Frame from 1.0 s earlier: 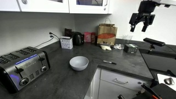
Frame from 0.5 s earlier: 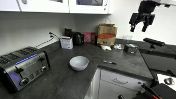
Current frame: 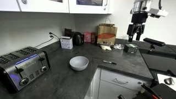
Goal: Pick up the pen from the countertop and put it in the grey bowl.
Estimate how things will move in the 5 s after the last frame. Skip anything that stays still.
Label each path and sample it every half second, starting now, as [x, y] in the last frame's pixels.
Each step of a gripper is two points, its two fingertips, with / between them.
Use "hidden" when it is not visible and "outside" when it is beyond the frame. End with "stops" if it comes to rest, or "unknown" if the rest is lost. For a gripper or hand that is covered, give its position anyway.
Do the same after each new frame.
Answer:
black and white marker pen: [110, 62] [110, 62] [110, 62] [110, 62] [110, 62] [110, 62] [110, 61] [104, 60] [94, 57] [86, 59] [80, 61]
gripper: [136, 41]/[130, 42] [122, 50]/[118, 53] [113, 54]/[110, 58] [110, 56]/[108, 60] [108, 58]/[106, 62] [107, 60]/[107, 62] [107, 61]/[107, 61] [101, 59]/[101, 59] [91, 56]/[91, 56] [82, 58]/[82, 58] [76, 57]/[75, 58]

